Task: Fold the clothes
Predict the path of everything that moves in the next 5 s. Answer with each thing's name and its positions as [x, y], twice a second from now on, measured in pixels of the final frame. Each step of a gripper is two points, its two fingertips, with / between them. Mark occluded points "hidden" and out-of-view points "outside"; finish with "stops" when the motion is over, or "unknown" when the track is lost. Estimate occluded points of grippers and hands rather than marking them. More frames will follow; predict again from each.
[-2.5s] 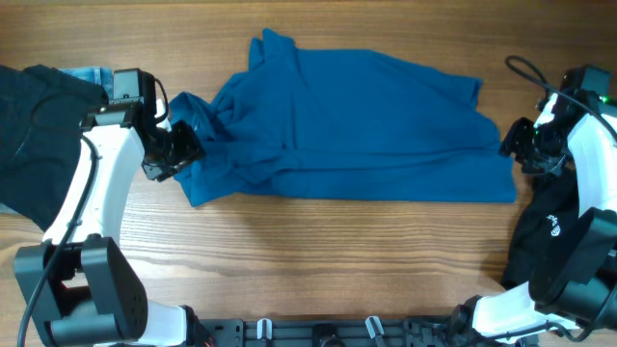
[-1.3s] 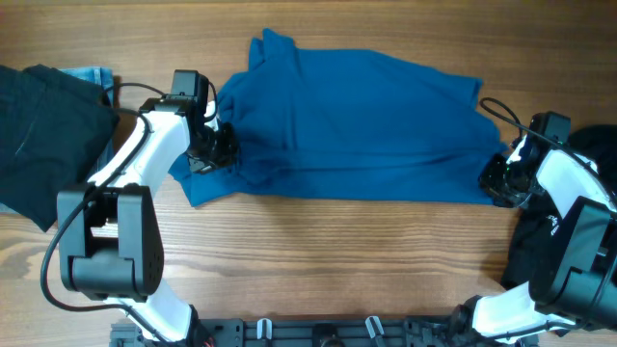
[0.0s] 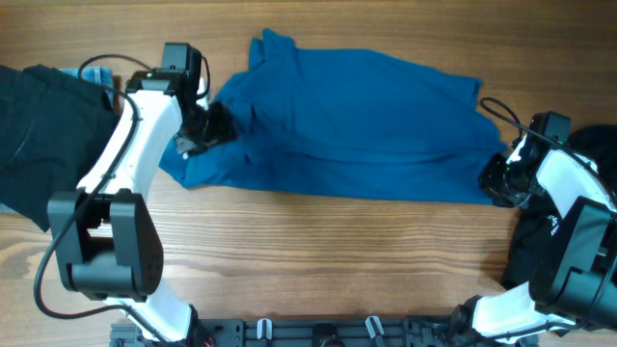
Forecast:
blue shirt: [342, 128] [339, 128] [335, 135] [328, 146] [326, 152] stops
robot's left gripper: [206, 151]/[231, 141] [152, 168]/[184, 148] [180, 183]/[180, 183] [153, 216]/[153, 215] [144, 220]/[148, 216] [151, 154]/[180, 131] [198, 81]/[237, 73] [205, 101]/[234, 90] [218, 96]/[219, 95] [207, 97]/[232, 88] [226, 94]/[227, 93]
robot's right gripper: [481, 186]/[492, 193] [481, 186]/[492, 193] [481, 185]/[492, 193] [480, 188]/[491, 196] [480, 206]/[490, 213] [496, 159]/[519, 176] [472, 154]/[502, 175] stops

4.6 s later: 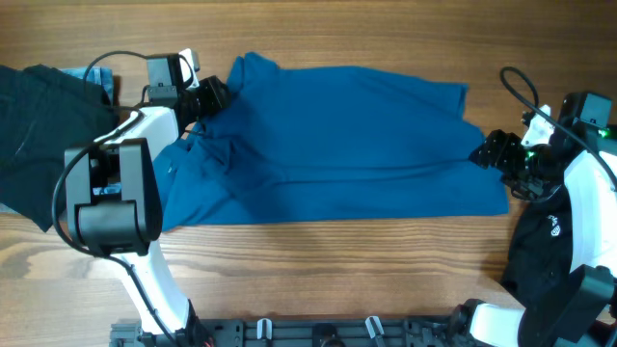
robot's left gripper: [213, 96]/[227, 90] [218, 96]/[232, 91] [211, 98]/[229, 92] [226, 100]/[226, 100] [206, 71]/[206, 71] [208, 97]/[208, 97] [207, 106]/[207, 106] [207, 108]/[207, 108] [205, 96]/[205, 96] [173, 52]/[173, 52] [173, 117]/[173, 117]
robot's right gripper: [471, 157]/[501, 177] [471, 157]/[501, 177] [471, 157]/[501, 178] [470, 159]/[500, 179] [489, 119]/[521, 136] [469, 92]/[500, 102] [440, 88]/[470, 94] [443, 85]/[467, 89] [459, 92]/[459, 92] [513, 56]/[513, 56] [523, 128]/[524, 128]

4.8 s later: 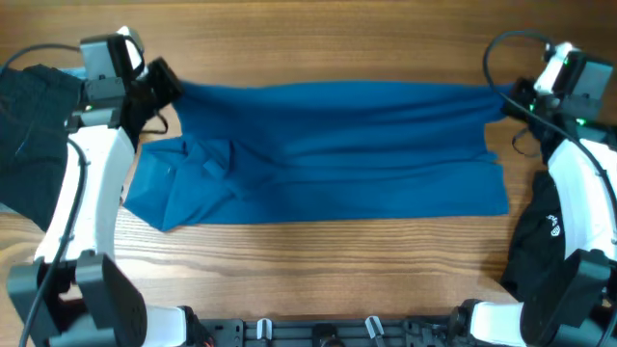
blue shirt: [322, 155] [322, 166] [322, 177] [322, 183] [323, 183] [326, 183] [326, 183] [326, 183] [315, 164] stops
robot's left gripper: [172, 84]/[172, 84] [170, 158]/[170, 158] [171, 189]/[171, 188] [159, 205]/[183, 188] [180, 162]/[204, 145] [226, 168]/[251, 156] [219, 183]/[247, 169] [218, 196]/[246, 181] [210, 147]/[238, 133] [198, 165]/[236, 147] [196, 181]/[236, 162]
robot's right gripper: [520, 93]/[521, 93] [518, 151]/[519, 151] [520, 170]/[521, 170] [513, 173]/[535, 183] [481, 161]/[501, 172] [470, 171]/[493, 184] [477, 176]/[506, 185] [491, 165]/[525, 171] [483, 159]/[518, 165] [471, 182]/[503, 186] [457, 188]/[484, 191]

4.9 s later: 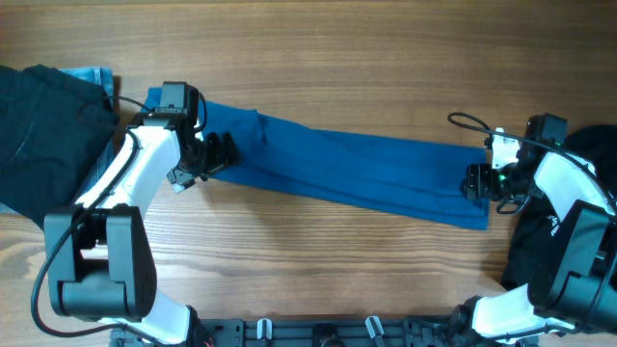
blue shirt: [318, 164] [318, 164] [344, 150] [329, 146] [312, 146] [306, 146] [302, 146] [301, 146] [301, 146] [301, 146] [289, 145]
robot's left gripper: [196, 181]/[236, 162] [196, 181]/[236, 162] [183, 178]/[223, 156] [169, 181]/[208, 155] [170, 184]/[209, 159] [170, 184]/[209, 159] [170, 184]/[209, 159] [170, 184]/[209, 159] [169, 183]/[209, 158] [183, 158]/[221, 144] [198, 146]/[230, 136]
robot's right gripper: [461, 188]/[491, 192] [460, 190]/[466, 192] [502, 155]/[503, 155] [472, 132]/[474, 132] [398, 134]/[400, 134] [364, 138]/[365, 139] [348, 136]/[355, 137] [329, 139]/[350, 138] [343, 141]/[367, 142] [393, 148]/[419, 152] [399, 149]/[426, 153]

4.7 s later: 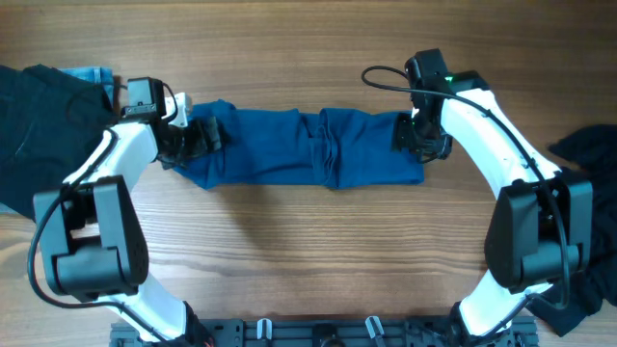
blue shirt: [301, 146] [281, 144] [261, 142] [248, 141] [264, 143] [280, 145] [292, 147] [292, 147] [291, 147] [293, 147] [298, 149]
robot's left gripper: [191, 153]/[227, 140] [221, 143]/[233, 140] [206, 155]/[206, 155] [187, 102]/[187, 101] [304, 126]/[312, 127] [296, 96]/[325, 97] [186, 79]/[219, 66] [162, 93]/[196, 71] [162, 95]/[196, 72] stops
robot's right gripper: [398, 148]/[425, 153] [399, 150]/[427, 155] [410, 148]/[440, 153] [442, 145]/[474, 152] [442, 146]/[474, 153] [423, 147]/[457, 153] [331, 155]/[353, 148] [286, 151]/[317, 142] [280, 155]/[307, 152] [314, 167]/[315, 167] [370, 172]/[380, 174]

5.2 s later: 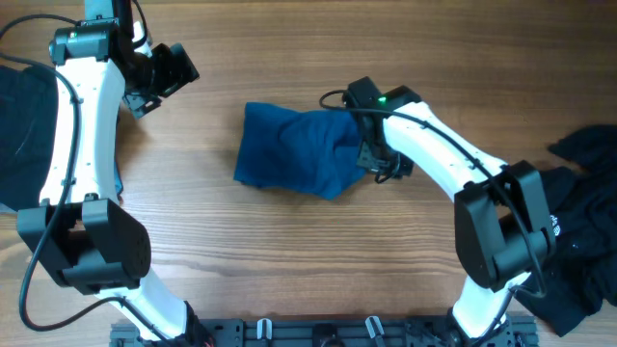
blue shirt: [300, 150] [300, 152] [301, 154] [296, 175] [296, 175] [296, 175] [298, 177] [271, 154] [153, 94] [73, 90] [52, 113]
robot's left gripper: [161, 101]/[198, 77] [210, 86]/[251, 73] [245, 131]/[283, 127] [209, 181]/[254, 178] [206, 146]/[251, 136] [246, 128]/[285, 121] [276, 158]/[299, 151] [272, 143]/[273, 142] [132, 60]/[133, 59] [20, 69]/[21, 67] outside/[8, 93]
robot's right gripper: [382, 172]/[393, 174] [323, 137]/[340, 137] [319, 176]/[335, 176] [354, 153]/[371, 153] [384, 137]/[404, 139] [390, 135]/[414, 136] [390, 136]/[415, 138] [392, 136]/[417, 137] [395, 136]/[420, 137] stops

